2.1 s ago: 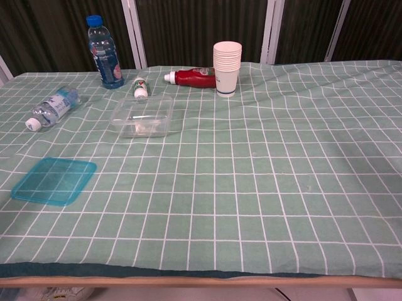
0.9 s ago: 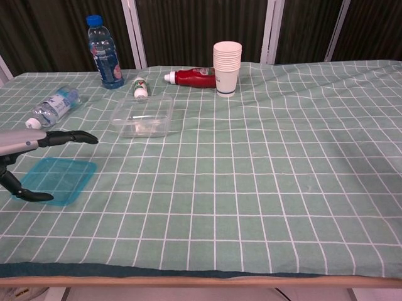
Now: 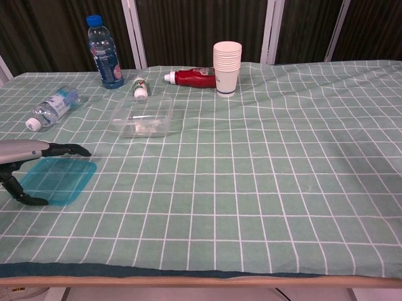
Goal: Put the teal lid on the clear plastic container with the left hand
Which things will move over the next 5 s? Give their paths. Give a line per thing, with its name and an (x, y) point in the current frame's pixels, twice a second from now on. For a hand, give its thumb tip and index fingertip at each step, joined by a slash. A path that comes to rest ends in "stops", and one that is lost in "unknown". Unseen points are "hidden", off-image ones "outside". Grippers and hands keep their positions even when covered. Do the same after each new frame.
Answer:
teal plastic lid: (55, 181) (55, 181) (55, 180) (53, 174) (58, 127) (78, 91) (117, 96) (131, 100) (139, 104) (136, 104) (133, 108)
clear plastic container: (143, 117) (143, 117) (142, 117) (142, 117) (142, 117) (142, 117) (142, 117) (142, 117) (141, 117) (138, 118) (134, 119)
left robot hand: (48, 203)/(91, 155) (49, 206)/(90, 160) (49, 206)/(89, 159) (47, 199)/(87, 148) (57, 152)/(92, 97) (90, 111)/(108, 64) (131, 115)/(143, 73) (144, 119)/(157, 80) (149, 123)/(166, 87) (145, 122)/(162, 87) (142, 125)/(159, 90)

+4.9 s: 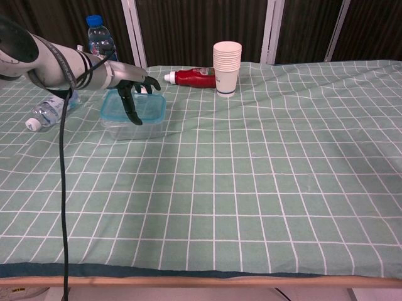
left robot hand: (142, 124)/(160, 90) (141, 127)/(158, 93) (141, 128)/(159, 93) (140, 129)/(160, 94) (137, 130)/(156, 96) (139, 127)/(158, 92) (155, 103)/(176, 67) (142, 112)/(161, 75) (127, 122)/(146, 87) (139, 128)/(156, 93) (141, 130)/(158, 97)

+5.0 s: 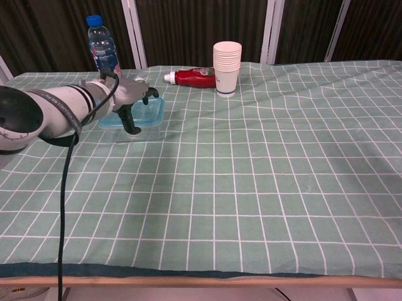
left robot hand: (141, 130)/(158, 97) (139, 133)/(156, 100) (143, 130)/(161, 97) (132, 123)/(153, 85) (118, 137)/(141, 98) (112, 144)/(135, 105) (107, 146)/(129, 109) (106, 147)/(128, 111) (107, 148)/(129, 112) (107, 147)/(130, 111) (102, 110)/(125, 59)

